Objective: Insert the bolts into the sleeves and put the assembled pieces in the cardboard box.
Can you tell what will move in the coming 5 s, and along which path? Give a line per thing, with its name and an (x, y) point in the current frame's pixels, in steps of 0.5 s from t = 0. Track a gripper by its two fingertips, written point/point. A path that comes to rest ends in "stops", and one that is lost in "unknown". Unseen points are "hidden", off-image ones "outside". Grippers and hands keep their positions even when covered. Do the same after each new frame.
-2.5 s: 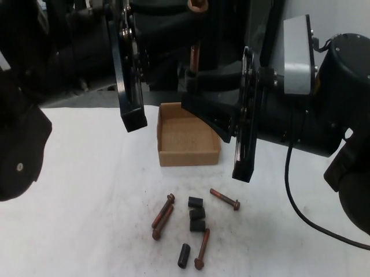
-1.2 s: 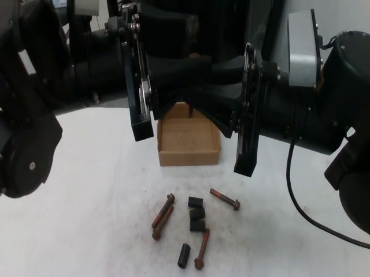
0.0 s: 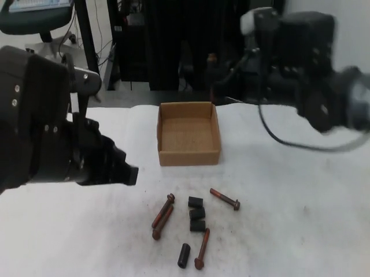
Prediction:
rusty bolt: (212, 78) (203, 106) (193, 133) stops
black sleeve: (212, 74) (202, 102) (193, 131) stops
rusty bolt: (164, 211) (164, 211) (164, 211) (164, 211) (164, 211) (164, 211) (164, 211) (162, 209) (157, 206) (152, 202) (150, 200)
left gripper: (120, 156)/(111, 147) (112, 166)/(103, 156) (105, 176)/(95, 164) (112, 177)/(100, 165) (139, 177)/(125, 168) (172, 200)/(157, 195) (172, 209)/(158, 204) (171, 209)/(158, 203) (166, 205)/(153, 199) (161, 201)/(148, 195) (160, 199)/(146, 192)
right gripper: (212, 81)/(213, 70) (202, 105)/(205, 97) (192, 129)/(197, 125) (198, 74)/(210, 68) (244, 81)/(257, 73) (281, 134)/(291, 126) (283, 126)/(294, 118) stops

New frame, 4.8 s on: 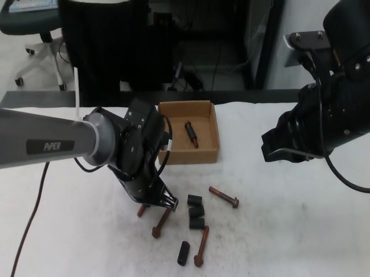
rusty bolt: (149, 200) (152, 199) (156, 199) (160, 199) (159, 198) (151, 185) (138, 164) (124, 143) (116, 133) (110, 130) (109, 134)
left gripper: (158, 199)/(145, 192) (161, 198)/(149, 192) (164, 197)/(153, 192) (167, 196)/(158, 192) (165, 194)/(158, 191) (156, 179)/(151, 175) (142, 156)/(138, 150) (128, 133)/(125, 125) (120, 123)/(116, 114) (115, 120)/(111, 110) (114, 123)/(111, 113)
right gripper: (282, 128)/(292, 119) (282, 130)/(292, 122) (282, 133)/(292, 124) (282, 135)/(293, 127) (283, 137)/(293, 129) (272, 137)/(280, 129) (253, 137)/(256, 128) (234, 137)/(232, 128) (203, 168)/(197, 155) (190, 196)/(182, 179) (201, 206)/(194, 188)

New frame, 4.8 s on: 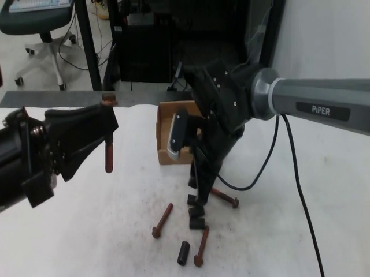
rusty bolt: (109, 132) (110, 136) (111, 138) (111, 139) (111, 139) (111, 139) (111, 139) (111, 139) (111, 139) (113, 148) (104, 117)
black sleeve: (195, 200) (195, 201) (194, 204) (193, 207) (193, 206) (194, 203) (194, 203) (194, 203) (194, 201) (194, 200) (188, 171)
black sleeve: (197, 212) (197, 213) (197, 215) stops
left gripper: (114, 122)/(110, 111) (115, 125)/(111, 115) (116, 128)/(112, 118) (116, 129)/(113, 119) (116, 129)/(112, 118) (116, 129)/(112, 118) (116, 129)/(112, 118) (116, 129)/(112, 118) (116, 129)/(112, 118) (118, 138)/(114, 128) (108, 107)/(104, 97)
right gripper: (200, 203)/(193, 185) (203, 211)/(195, 192) (202, 219)/(195, 201) (198, 225)/(192, 207) (200, 225)/(193, 207) (203, 226)/(195, 208) (202, 226)/(195, 208) (202, 226)/(195, 207) (201, 223)/(194, 199) (199, 211)/(193, 196) (189, 179)/(187, 166)

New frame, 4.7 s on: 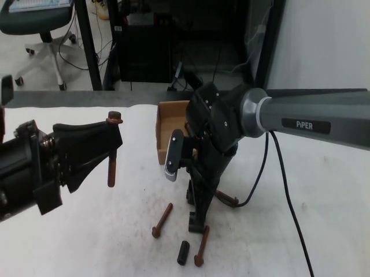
rusty bolt: (113, 148) (98, 96) (63, 30) (117, 39) (150, 45) (153, 45) (156, 45) (157, 45) (157, 43) (157, 42) (160, 46)
black sleeve: (194, 199) (184, 152) (159, 30) (159, 89) (159, 121) (161, 114) (163, 107) (164, 104) (157, 112) (158, 97) (159, 93)
left gripper: (118, 138)/(114, 128) (101, 85)/(97, 76) (60, 12)/(54, 3) (119, 26)/(114, 15) (155, 34)/(151, 22) (158, 34)/(154, 21) (161, 34)/(157, 21) (163, 35)/(159, 21) (162, 32)/(158, 18) (161, 31)/(157, 17) (165, 37)/(161, 23)
right gripper: (199, 210)/(193, 196) (182, 159)/(184, 146) (160, 39)/(156, 23) (158, 99)/(158, 82) (157, 132)/(160, 114) (159, 125)/(163, 107) (160, 118)/(165, 100) (161, 115)/(166, 97) (154, 123)/(159, 106) (154, 110)/(160, 91) (155, 106)/(162, 87)

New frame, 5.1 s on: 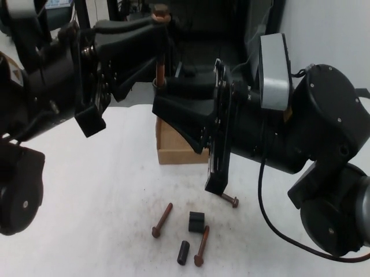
rusty bolt: (161, 47) (162, 53) (161, 63) (160, 74) (159, 88) (166, 99) (195, 73) (197, 75) (193, 108) (199, 121) (202, 119)
black sleeve: (160, 93) (161, 92) (160, 93) (159, 93) (159, 95) (165, 92) (194, 68) (195, 71) (191, 103) (197, 117) (200, 115)
left gripper: (165, 38)/(162, 25) (166, 45)/(163, 31) (166, 49)/(161, 29) (166, 53)/(159, 28) (162, 41)/(153, 18) (149, 25)/(138, 12) (124, 83)/(118, 73) (108, 133)/(104, 125) (107, 168)/(103, 161) (108, 182)/(105, 174) (111, 185)/(107, 178)
right gripper: (155, 106)/(162, 87) (156, 104)/(163, 85) (155, 105)/(162, 86) (155, 105)/(162, 86) (154, 106)/(161, 87) (160, 102)/(167, 84) (191, 76)/(196, 62) (192, 76)/(199, 68) (188, 105)/(195, 100) (192, 119)/(201, 113) (191, 125)/(200, 118)

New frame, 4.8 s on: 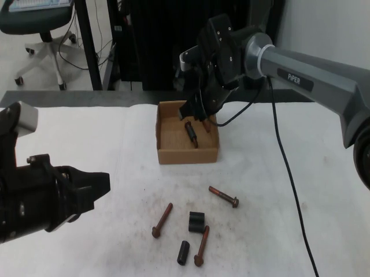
rusty bolt: (202, 119) hidden hidden hidden hidden (201, 133) hidden hidden hidden (201, 133) (201, 133)
black sleeve: (200, 115) hidden hidden hidden hidden (199, 130) hidden hidden hidden hidden (199, 130)
rusty bolt: (162, 221) (162, 221) (162, 221) (162, 221) (162, 221) (162, 221) (162, 221) (162, 221) (162, 221) (156, 214) (153, 210)
left gripper: (108, 184)/(105, 177) (115, 187)/(112, 179) (122, 190)/(119, 182) (128, 193)/(125, 185) (89, 201)/(84, 193) (50, 210)/(43, 201) (41, 214)/(34, 206) (40, 217)/(33, 209) (39, 220)/(33, 212) (40, 222)/(33, 214) (41, 224)/(34, 216)
right gripper: (194, 117)/(205, 111) (187, 136)/(192, 128) (181, 156)/(179, 145) (175, 175)/(166, 162) (175, 200)/(163, 189) (176, 225)/(160, 215) (179, 231)/(162, 222) (183, 232)/(165, 225) (187, 233)/(168, 227) (188, 238)/(169, 231) (189, 230)/(167, 220)

